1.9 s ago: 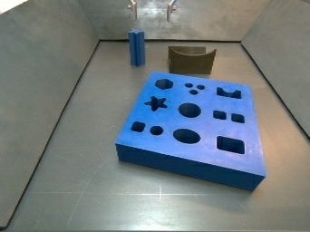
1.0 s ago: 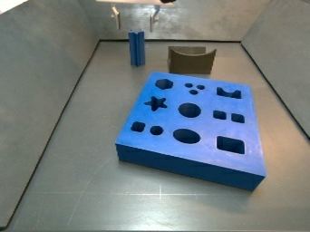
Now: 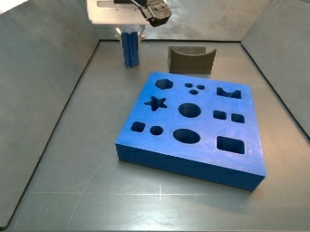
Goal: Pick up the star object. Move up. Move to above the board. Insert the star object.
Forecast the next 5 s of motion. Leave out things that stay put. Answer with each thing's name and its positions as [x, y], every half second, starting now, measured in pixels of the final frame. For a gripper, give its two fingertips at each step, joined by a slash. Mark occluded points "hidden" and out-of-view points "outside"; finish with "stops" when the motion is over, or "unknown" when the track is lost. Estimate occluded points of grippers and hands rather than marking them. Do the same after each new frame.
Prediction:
blue star-shaped peg: [131, 48] [131, 49] [132, 46] [132, 33] [131, 14] hidden hidden hidden hidden hidden hidden
gripper: [139, 48]/[126, 48] [139, 49]/[127, 48] [140, 46]/[128, 46] [141, 33]/[128, 33] [140, 11]/[126, 11] outside outside outside outside outside outside

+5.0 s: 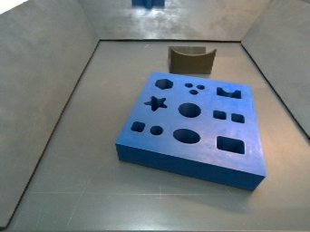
blue star-shaped peg: hidden [152, 7] [151, 32] [156, 54] [163, 73] [160, 76] [159, 77] [155, 80] [153, 81] [155, 83] [156, 81]
gripper: outside outside [169, 25]/[145, 22] [171, 59]/[150, 56] [177, 76]/[157, 74] [172, 78]/[153, 75] [172, 79]/[153, 76] [167, 84]/[148, 79] [167, 84]/[148, 79] [169, 86]/[150, 81] [169, 84]/[150, 80]

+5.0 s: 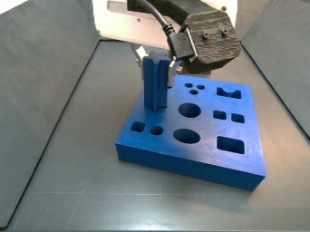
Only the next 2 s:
blue star-shaped peg: [156, 81] [156, 81] [155, 88] [153, 95] [152, 101]
gripper: [169, 84]/[150, 80] [169, 85]/[150, 80] [164, 86]/[146, 81] [166, 94]/[148, 88] [164, 108]/[148, 102]

